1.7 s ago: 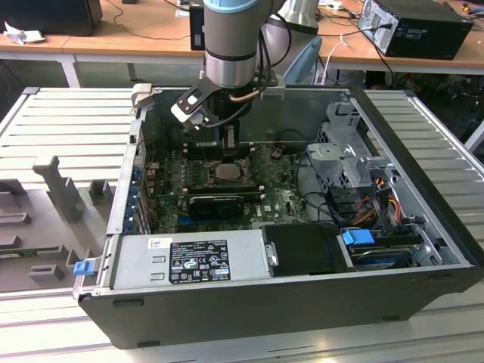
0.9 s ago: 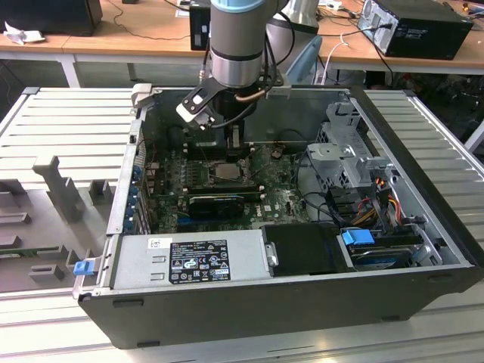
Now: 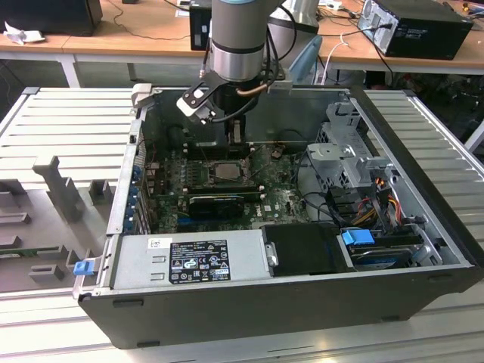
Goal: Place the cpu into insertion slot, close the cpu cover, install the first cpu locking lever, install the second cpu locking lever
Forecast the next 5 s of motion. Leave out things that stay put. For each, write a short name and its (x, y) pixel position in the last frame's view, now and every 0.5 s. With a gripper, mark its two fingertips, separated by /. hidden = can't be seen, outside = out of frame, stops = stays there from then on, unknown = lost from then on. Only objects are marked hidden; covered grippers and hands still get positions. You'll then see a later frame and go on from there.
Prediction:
gripper: (233, 158)/(233, 158) (234, 158)/(234, 158) (235, 154)/(235, 154) (237, 153)/(237, 152) (238, 150)/(238, 150) (239, 147)/(239, 147) (240, 145)/(240, 145) (241, 142)/(241, 142) (243, 141)/(243, 141) (245, 138)/(245, 138) (254, 138)/(254, 138)

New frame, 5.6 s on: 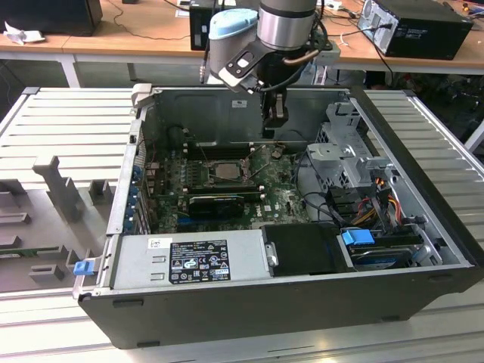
gripper: (268, 139)/(268, 138) (275, 139)/(275, 138) (278, 139)/(278, 139) (279, 140)/(279, 140) (282, 144)/(282, 144) (281, 150)/(281, 149) (280, 154)/(279, 154) (275, 156)/(274, 155) (272, 156)/(272, 155) stops

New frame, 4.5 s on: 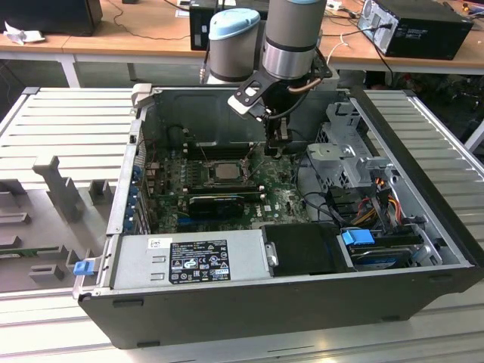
metal CPU socket cover: (254, 160) (252, 160) (251, 160) (249, 160) (248, 160) (244, 160) (242, 160) (236, 164) (229, 171) stops
gripper: (270, 156)/(270, 155) (268, 156)/(268, 156) (267, 156)/(267, 156) (265, 156)/(265, 156) (263, 156)/(263, 156) (257, 156)/(257, 156) (253, 156)/(253, 156) (249, 156)/(249, 156) (245, 160)/(245, 160) (241, 163)/(241, 163) (230, 164)/(230, 164)

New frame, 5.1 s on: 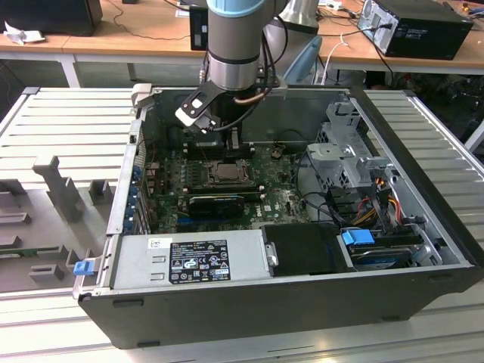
gripper: (229, 164)/(229, 164) (226, 164)/(226, 164) (226, 163)/(226, 163) (226, 160)/(226, 160) (227, 157)/(227, 157) (227, 155)/(227, 155) (227, 152)/(227, 152) (227, 146)/(227, 145) (228, 138)/(228, 138) (228, 132)/(228, 131) (228, 128)/(228, 128)

